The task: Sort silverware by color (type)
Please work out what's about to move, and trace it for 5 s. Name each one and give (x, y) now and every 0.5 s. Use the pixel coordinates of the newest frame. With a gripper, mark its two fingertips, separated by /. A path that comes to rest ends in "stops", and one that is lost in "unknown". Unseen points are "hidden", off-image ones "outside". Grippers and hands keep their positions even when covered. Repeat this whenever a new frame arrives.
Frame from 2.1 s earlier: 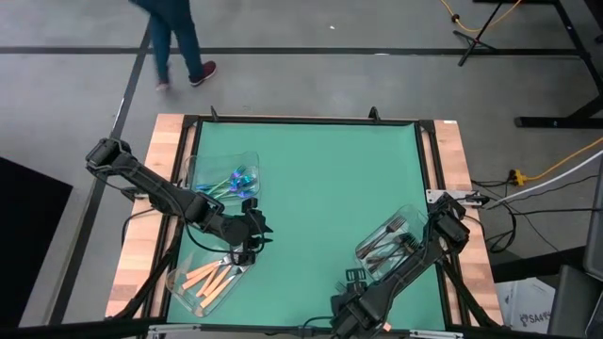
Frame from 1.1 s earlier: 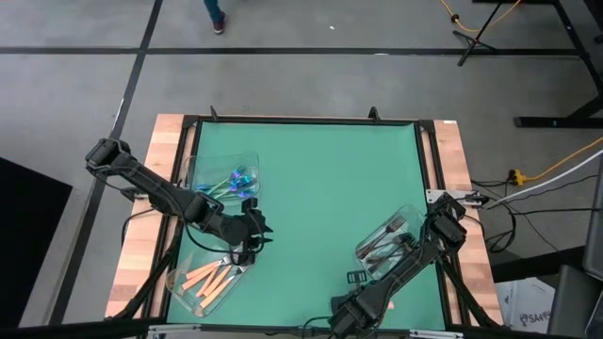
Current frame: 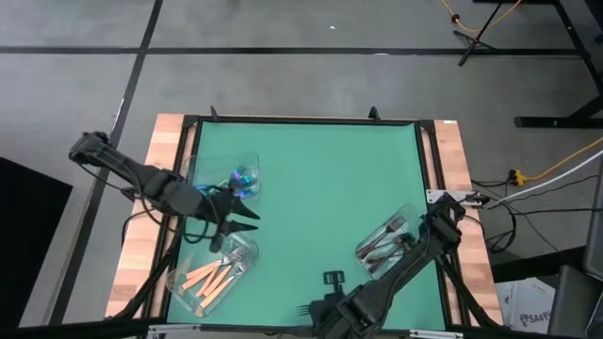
fork with light wooden handle: (331, 308) (284, 268) (276, 248) (278, 216) (274, 202) (267, 194) (263, 193) (262, 193) (262, 193) (261, 193) (252, 224)
robot's left gripper: (261, 220)/(259, 229) (253, 206)/(251, 215) (254, 202)/(252, 211) (261, 197)/(261, 206) (272, 185)/(274, 194) (272, 182)/(275, 191) (274, 189)/(276, 198) (274, 188)/(275, 192) (274, 189)/(275, 192) (273, 194)/(274, 197) (254, 234)/(255, 237)
robot's right gripper: (329, 306)/(329, 306) (272, 265)/(272, 264) (257, 243)/(257, 242) (270, 194)/(270, 193) (264, 185)/(265, 184) (257, 183)/(258, 182) (257, 184)/(258, 183) (257, 184)/(258, 183) (256, 186)/(258, 183) (271, 196)/(277, 185) (320, 218)/(324, 206)

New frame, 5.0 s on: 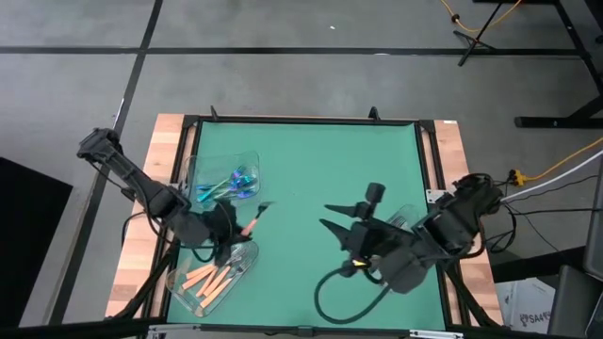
fork with light wooden handle: (252, 224) (224, 263) (222, 266) stops
robot's left gripper: (254, 234)/(255, 237) (216, 275)/(216, 278) (198, 282)/(199, 285) (197, 277)/(198, 280) (196, 276)/(198, 280) (194, 276)/(197, 282) (190, 280)/(192, 284) (194, 289)/(195, 291) (194, 285)/(195, 287) (207, 277)/(208, 279) (250, 263)/(250, 265)
robot's right gripper: (320, 218)/(324, 206) (335, 232)/(337, 220) (334, 236)/(336, 224) (334, 237)/(336, 225) (334, 237)/(335, 225) (334, 237)/(336, 225) (334, 237)/(335, 225) (334, 237)/(335, 225) (334, 237)/(335, 225) (335, 244)/(335, 232) (335, 247)/(336, 234)

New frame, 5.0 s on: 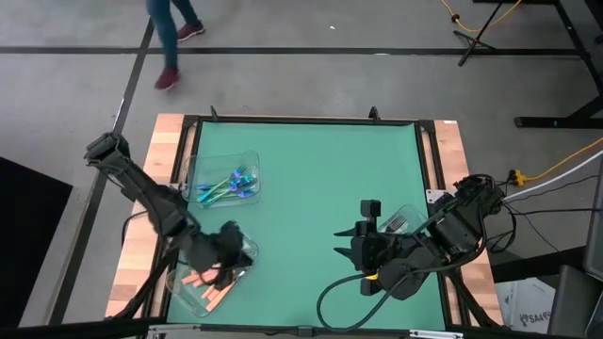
robot's left gripper: (250, 263)/(250, 265) (282, 223)/(282, 225) (258, 180)/(258, 183) (221, 160)/(221, 162) (229, 173)/(229, 176) (230, 178)/(230, 180) (233, 177)/(234, 179) stops
robot's right gripper: (335, 247)/(336, 234) (334, 245)/(334, 237) (343, 240)/(342, 234) (361, 223)/(361, 218) (366, 220)/(366, 215) (367, 221)/(368, 216) (376, 217)/(376, 213) (388, 212)/(387, 208) stops

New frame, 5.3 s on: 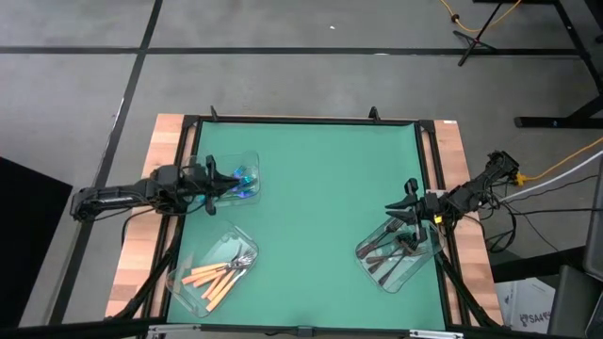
robot's right gripper: (386, 213)/(385, 210) (386, 213)/(385, 209) (385, 211)/(385, 207) (380, 198)/(380, 195) (378, 196)/(378, 192) stops

